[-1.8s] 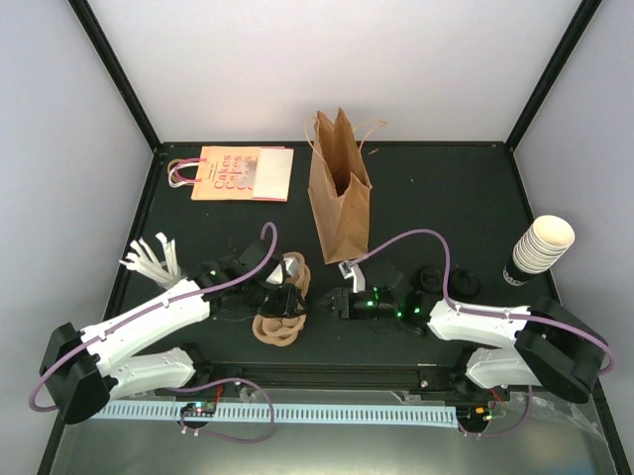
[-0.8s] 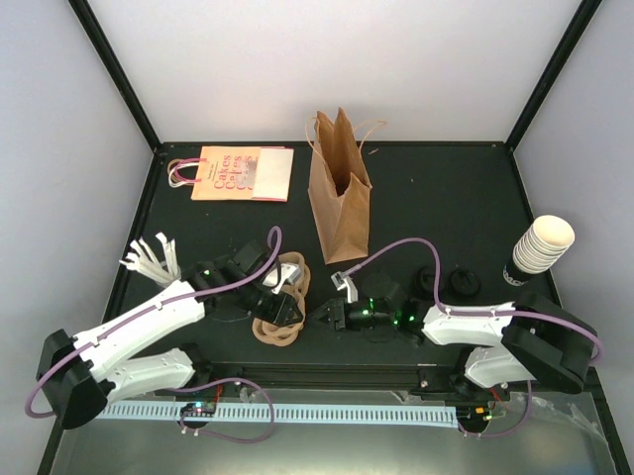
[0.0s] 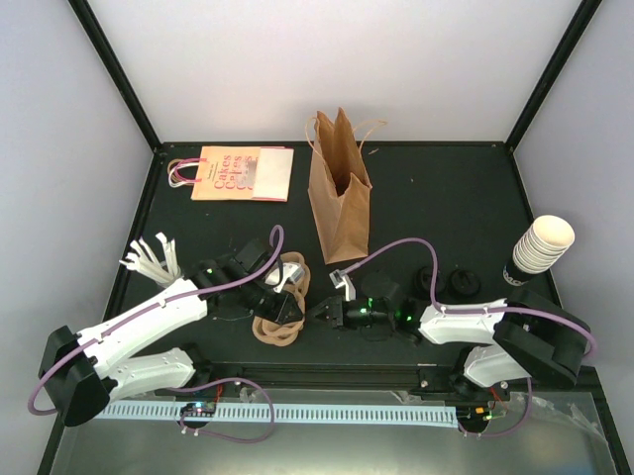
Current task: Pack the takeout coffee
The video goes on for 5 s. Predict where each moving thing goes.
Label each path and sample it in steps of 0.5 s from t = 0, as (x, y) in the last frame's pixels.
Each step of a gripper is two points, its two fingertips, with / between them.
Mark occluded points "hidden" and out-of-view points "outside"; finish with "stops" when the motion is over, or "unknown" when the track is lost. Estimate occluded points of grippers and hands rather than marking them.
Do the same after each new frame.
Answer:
left gripper: (301, 320)/(303, 316) (299, 320)/(301, 316) (299, 320)/(301, 316) (297, 320)/(299, 316) (295, 315)/(297, 311) (294, 313)/(296, 308) (294, 326)/(300, 316) (303, 334)/(313, 319) (304, 323)/(317, 307) (302, 323)/(317, 306) (301, 336)/(317, 319)
right gripper: (308, 316)/(308, 311) (308, 316)/(308, 311) (306, 316)/(306, 311) (303, 315)/(303, 310) (299, 312)/(299, 307) (301, 307)/(301, 302) (316, 302)/(316, 297) (333, 300)/(334, 294) (338, 300)/(339, 294) stops

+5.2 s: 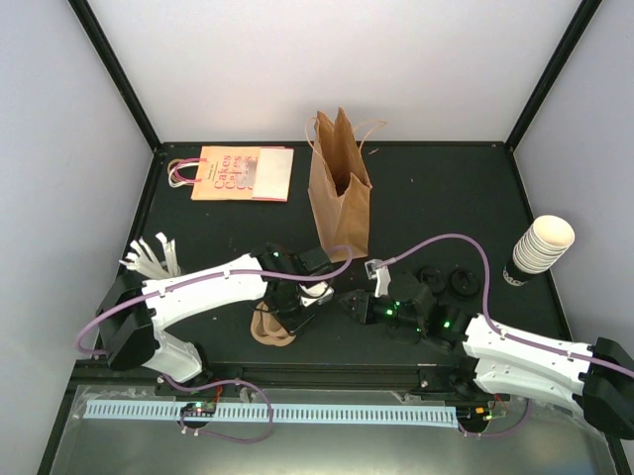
brown pulp cup carrier: (281, 296) (293, 286) (302, 265) (318, 265) (322, 269) (323, 272) (322, 275) (320, 277) (323, 281) (331, 281) (330, 279)
brown pulp cup carrier: (281, 294) (293, 284) (301, 263) (316, 264) (320, 268) (321, 271) (320, 274) (318, 276) (321, 280) (329, 280) (328, 278)
left gripper: (296, 332)/(309, 319) (299, 313)/(308, 304) (301, 287)/(308, 282) (317, 273)/(318, 268) (321, 274)/(322, 269) (323, 277)/(324, 272) (324, 278)/(325, 274) (324, 279)/(326, 275) (324, 283)/(327, 279) (308, 283)/(311, 277) (308, 297)/(311, 290)
right gripper: (338, 303)/(339, 297) (338, 305)/(339, 298) (336, 306)/(338, 297) (333, 300)/(337, 280) (341, 296)/(364, 258) (331, 305)/(345, 261) (327, 307)/(333, 263) (325, 308)/(327, 268) (331, 302)/(331, 277) (336, 300)/(337, 280) (335, 299)/(337, 277)

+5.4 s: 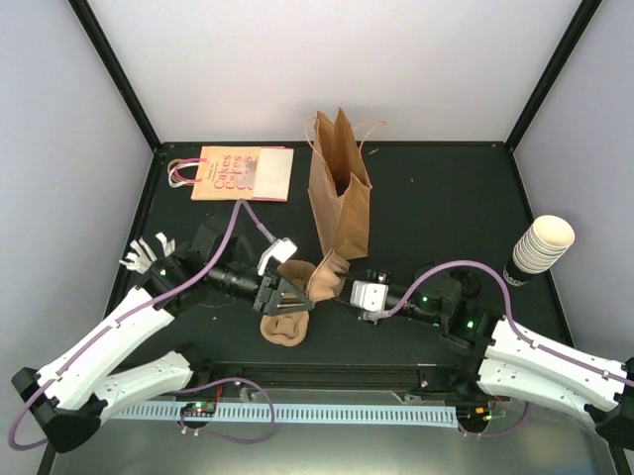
brown pulp cup carrier: (328, 277) (328, 277) (327, 278) (329, 278) (330, 278) (328, 264) (325, 267) (326, 269) (337, 260) (342, 260) (343, 269)
brown pulp cup carrier: (326, 276) (326, 276) (325, 277) (326, 277) (326, 277) (324, 263) (320, 265) (319, 267) (321, 264) (320, 265) (323, 269)
left gripper: (311, 310)/(314, 303) (305, 306)/(307, 296) (300, 303)/(302, 291) (304, 299)/(305, 295) (302, 298)/(303, 294) (306, 279)/(307, 275) (302, 275)/(303, 271) (304, 274)/(305, 269) (305, 274)/(306, 269) (302, 276)/(303, 271) (304, 280)/(305, 272)
right gripper: (334, 298)/(336, 274) (332, 296)/(336, 271) (331, 297)/(336, 270) (331, 298)/(336, 270) (326, 310)/(340, 262) (329, 303)/(345, 256) (331, 302)/(350, 260) (328, 301)/(349, 267) (337, 286)/(365, 255) (343, 285)/(371, 250) (345, 295)/(371, 262)

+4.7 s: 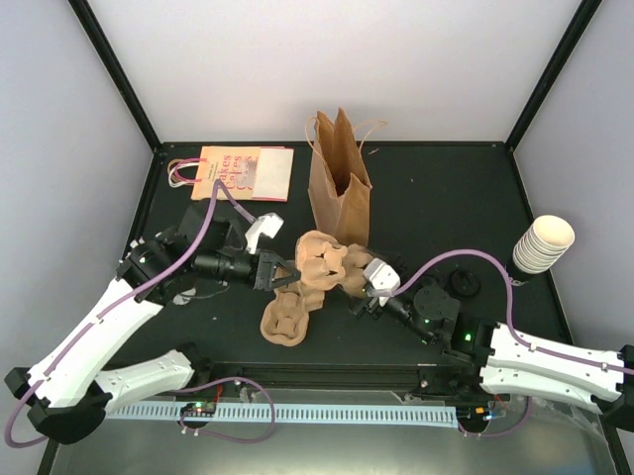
brown pulp cup carrier: (340, 264) (345, 272) (350, 280) (371, 286) (363, 291) (378, 300) (382, 303) (382, 303) (377, 300) (370, 297) (366, 295)
brown pulp cup carrier: (318, 268) (325, 270) (332, 272) (342, 281) (350, 286) (362, 313) (365, 319) (366, 319) (361, 312) (355, 302) (332, 300)
left gripper: (299, 278)/(300, 273) (306, 281)/(308, 272) (313, 283)/(316, 270) (302, 295)/(307, 273) (318, 296)/(321, 274) (323, 299)/(323, 277) (338, 319)/(340, 295) (353, 321)/(355, 306) (351, 310)/(353, 301) (343, 298)/(345, 291) (318, 291)/(319, 287)
right gripper: (343, 293)/(369, 252) (346, 295)/(372, 267) (350, 298)/(376, 281) (376, 297)/(378, 277) (354, 294)/(352, 269) (358, 285)/(357, 260) (367, 283)/(367, 257) (377, 283)/(377, 257) stops

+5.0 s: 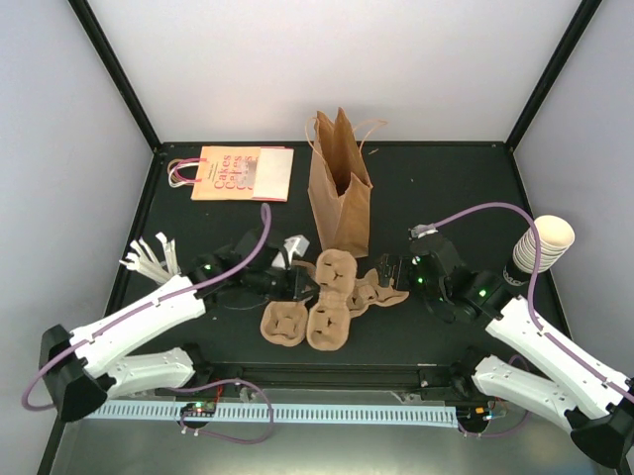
brown pulp cup carrier: (289, 303) (288, 311) (287, 313) (287, 313) (287, 313) (287, 313) (270, 303) (241, 268) (221, 247) (212, 244) (202, 241)
brown pulp cup carrier: (332, 300) (298, 308) (290, 308) (288, 312) (287, 313) (287, 313) (270, 302) (241, 267) (221, 246) (212, 243) (202, 240)
left gripper: (318, 291)/(319, 287) (287, 295)/(288, 290) (280, 295)/(281, 290) (268, 295)/(271, 276) (293, 320)/(300, 301) (322, 337)/(331, 321) (301, 322)/(307, 307) (271, 277)/(275, 265) (257, 246)/(261, 234) (256, 231)/(259, 217) (256, 216)/(257, 199)
right gripper: (377, 284)/(377, 258) (376, 285)/(376, 259) (375, 285)/(375, 259) (375, 284)/(375, 258) (373, 283)/(373, 258) (374, 283)/(374, 257) (375, 283)/(375, 257) (377, 284)/(377, 258) (376, 286)/(376, 260) (373, 291)/(372, 264) (370, 295)/(368, 269)

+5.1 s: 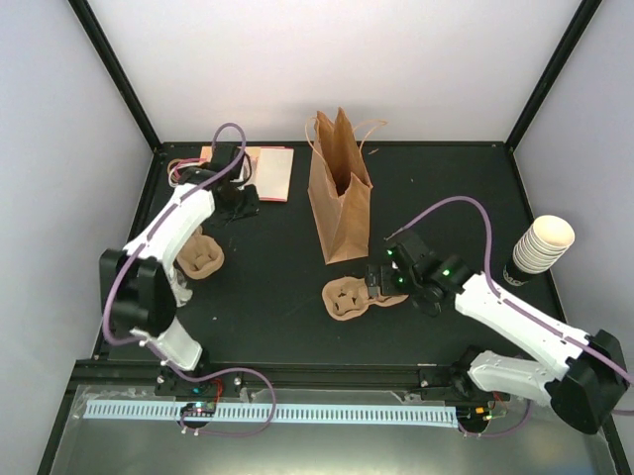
left gripper: (256, 214)/(257, 197) (258, 212)/(261, 196) (261, 210)/(265, 195) (265, 207)/(270, 194) (265, 209)/(268, 198) stops
right gripper: (369, 296)/(368, 269) (364, 299)/(361, 274) (358, 302)/(354, 278) (355, 305)/(350, 282) (355, 307)/(350, 284) (354, 306)/(348, 283) (353, 305)/(347, 282) (358, 298)/(352, 274) (359, 294)/(354, 271) (356, 302)/(349, 280) (357, 303)/(350, 281)

